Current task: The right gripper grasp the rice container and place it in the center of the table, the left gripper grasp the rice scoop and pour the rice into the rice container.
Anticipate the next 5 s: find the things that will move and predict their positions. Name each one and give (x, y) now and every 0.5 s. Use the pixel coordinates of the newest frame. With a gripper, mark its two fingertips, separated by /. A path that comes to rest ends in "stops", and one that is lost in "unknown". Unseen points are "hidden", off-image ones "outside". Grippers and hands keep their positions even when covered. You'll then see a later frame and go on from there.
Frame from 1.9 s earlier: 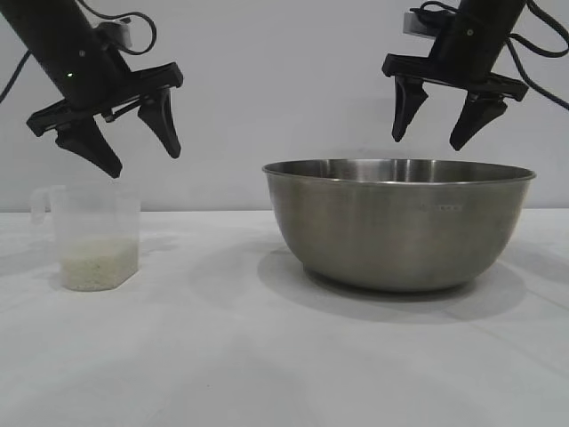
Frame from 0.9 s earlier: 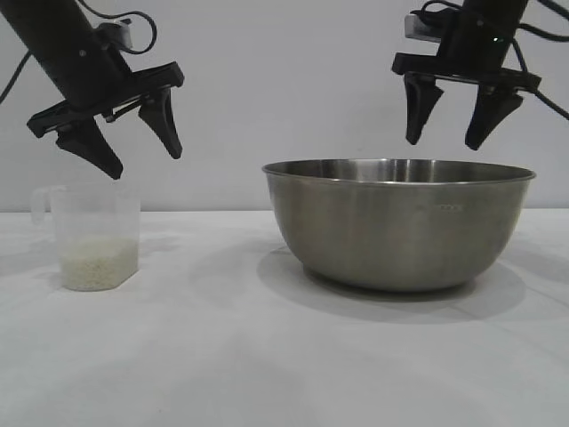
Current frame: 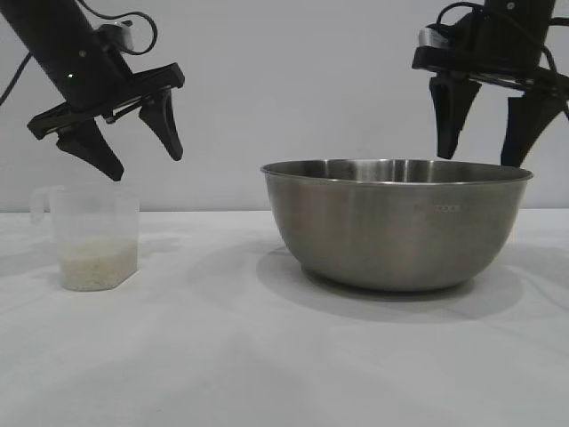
stainless steel bowl: (398, 224) (397, 224) (369, 224) (315, 234) (304, 237) stops
left gripper: (119, 178)/(178, 158) (119, 178)/(178, 158) (119, 178)/(178, 158) (119, 179)/(178, 159) (126, 160)/(160, 150) (116, 148)/(155, 136) (83, 125)/(128, 116) (72, 116)/(118, 109) (71, 115)/(117, 107) (68, 114)/(114, 107) (52, 108)/(100, 101)
right gripper: (445, 157)/(509, 167) (477, 198)/(521, 212) (465, 202)/(491, 208) (419, 215)/(452, 226) (396, 154)/(467, 162) (491, 69)/(549, 73) outside outside outside outside outside

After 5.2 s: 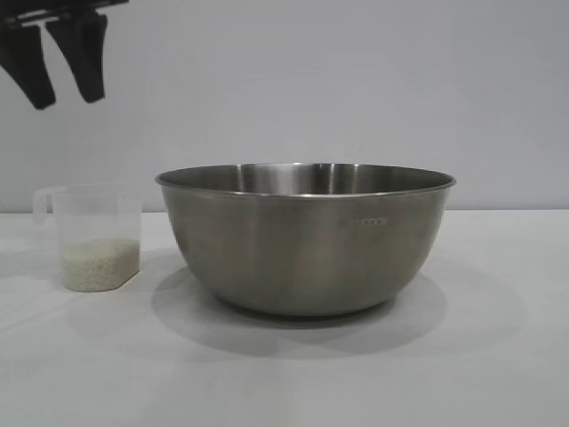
clear plastic measuring cup: (92, 236) (92, 236) (92, 236) (92, 236) (92, 236) (92, 236) (92, 236) (92, 236) (92, 236) (96, 235) (116, 192)
white rice: (100, 265) (100, 265) (100, 265) (100, 265) (100, 265) (100, 265) (100, 265) (100, 265) (100, 265) (100, 264) (118, 219)
left gripper: (45, 106)/(94, 99) (0, 37)/(23, 29) outside outside outside outside outside (20, 216)/(1, 173) (40, 224)/(29, 191) (63, 208)/(51, 207) (93, 161)/(82, 168)

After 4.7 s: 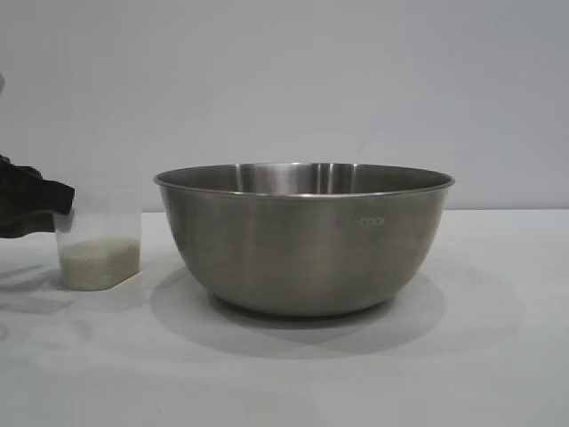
clear plastic measuring cup: (97, 235) (126, 168) (159, 110) (207, 99) (256, 87) (274, 85) (281, 85) (281, 86) (285, 89) (295, 84) (300, 77)
white rice: (100, 264) (129, 194) (160, 134) (201, 125) (243, 117) (263, 110) (280, 128) hidden hidden hidden hidden
left gripper: (71, 201)/(59, 212) (106, 138)/(95, 143) (146, 81)/(137, 82) (212, 57)/(207, 62) (278, 32)/(276, 41) (311, 26)/(308, 39) (323, 29)/(319, 42) (327, 33)/(321, 46) (337, 38)/(330, 53) (346, 28)/(340, 42) (347, 14)/(341, 28)

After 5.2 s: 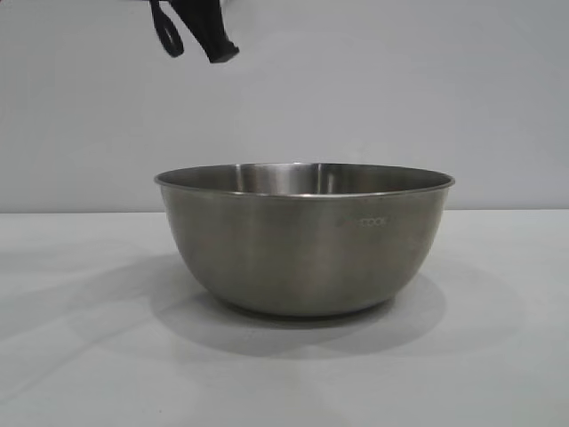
clear plastic measuring cup: hidden (112, 64) (108, 114) (110, 201) (115, 222) (124, 223) stops
left gripper: outside (136, 50)/(128, 49) (121, 94)/(113, 93) (117, 176)/(108, 175) (110, 200)/(100, 204) (88, 214)/(74, 215) (52, 209)/(33, 172) (29, 206)/(7, 144) outside outside outside

